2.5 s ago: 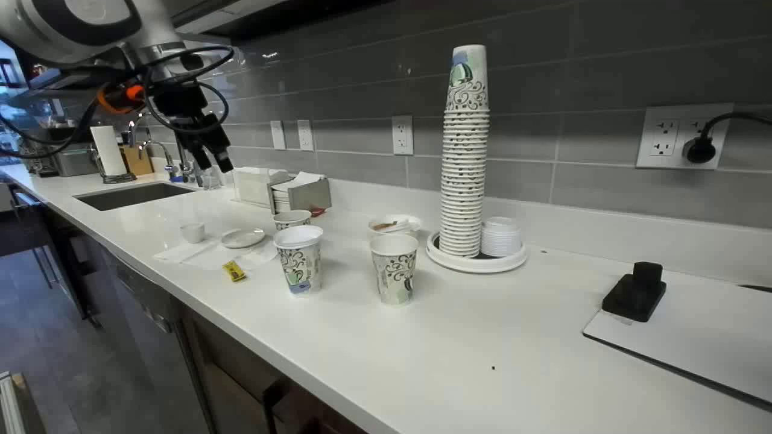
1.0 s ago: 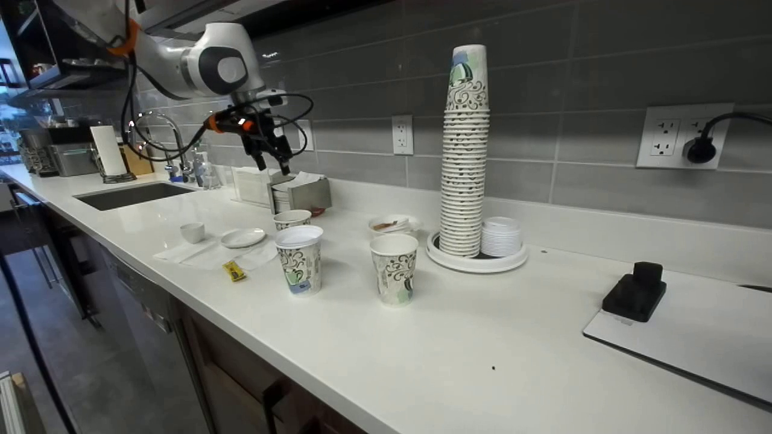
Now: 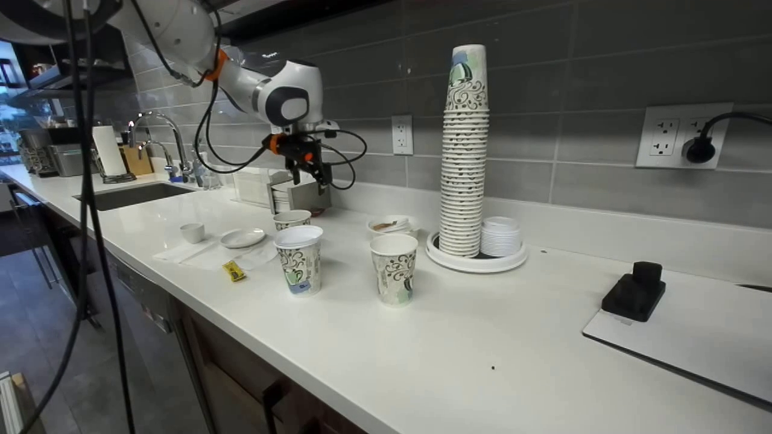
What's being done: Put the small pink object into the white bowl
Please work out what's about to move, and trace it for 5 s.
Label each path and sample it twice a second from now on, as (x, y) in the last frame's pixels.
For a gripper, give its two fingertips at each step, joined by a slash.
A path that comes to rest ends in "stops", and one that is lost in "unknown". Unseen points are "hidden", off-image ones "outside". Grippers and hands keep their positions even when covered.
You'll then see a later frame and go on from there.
gripper: (320, 194)/(298, 185) (316, 205)/(296, 194) (317, 211)/(307, 203) (317, 218)/(307, 209) (316, 219)/(308, 213) (311, 220)/(304, 213) (310, 218)/(308, 216) (310, 216)/(309, 215) (315, 218)/(308, 209) (319, 221)/(307, 208) (314, 219)/(309, 214)

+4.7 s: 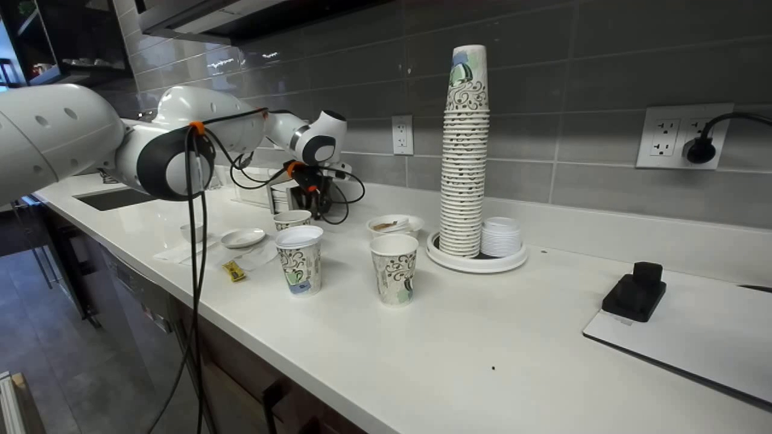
gripper: (317, 220)/(308, 210) (312, 217)/(311, 216) (313, 219)/(310, 215) (312, 214)/(312, 214) (321, 192)/(321, 192) (319, 207)/(314, 202) (323, 219)/(311, 206) (319, 218)/(313, 211) (316, 217)/(313, 213) (314, 215)/(314, 215) (316, 209)/(316, 208)

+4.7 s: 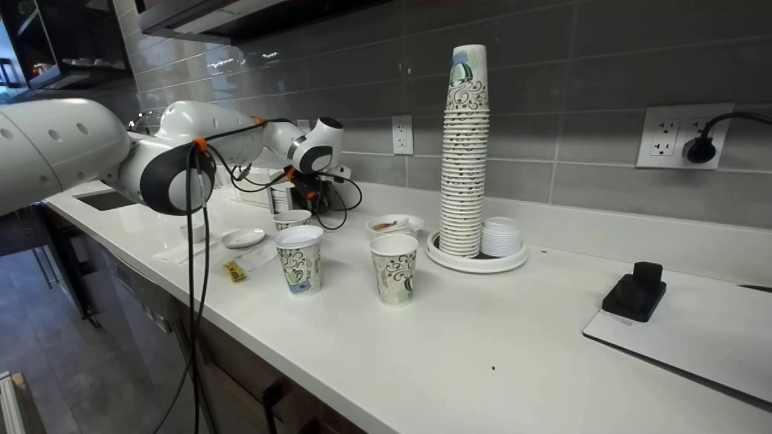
small pink packet: (317, 212) (324, 190) (327, 175) (341, 168) (354, 177) (385, 199) (391, 210) (385, 222) stops
gripper: (315, 215)/(314, 215) (318, 195)/(318, 195) (322, 181)/(322, 180) (333, 171)/(333, 170) (346, 178)/(346, 178) (374, 201)/(374, 201) (380, 215)/(383, 212) (376, 205)/(384, 199) (378, 204)/(381, 195) (391, 201)/(383, 189) (392, 201)/(384, 189)

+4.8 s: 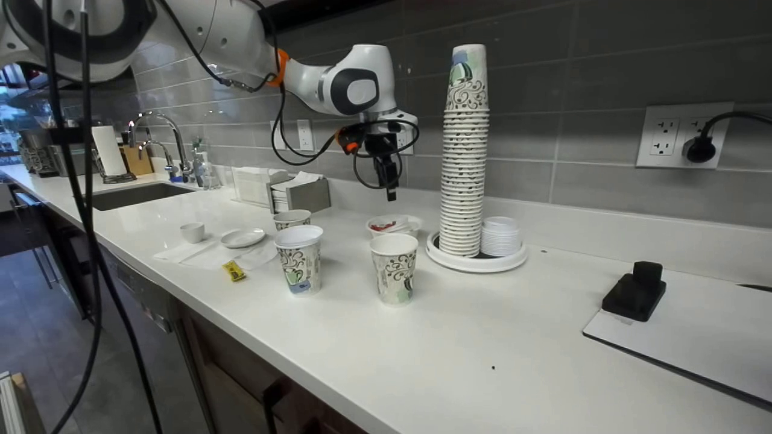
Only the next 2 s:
gripper: (392, 201)/(384, 188) (393, 207)/(384, 194) (394, 210)/(378, 195) (347, 208)/(326, 189) (307, 201)/(288, 177)

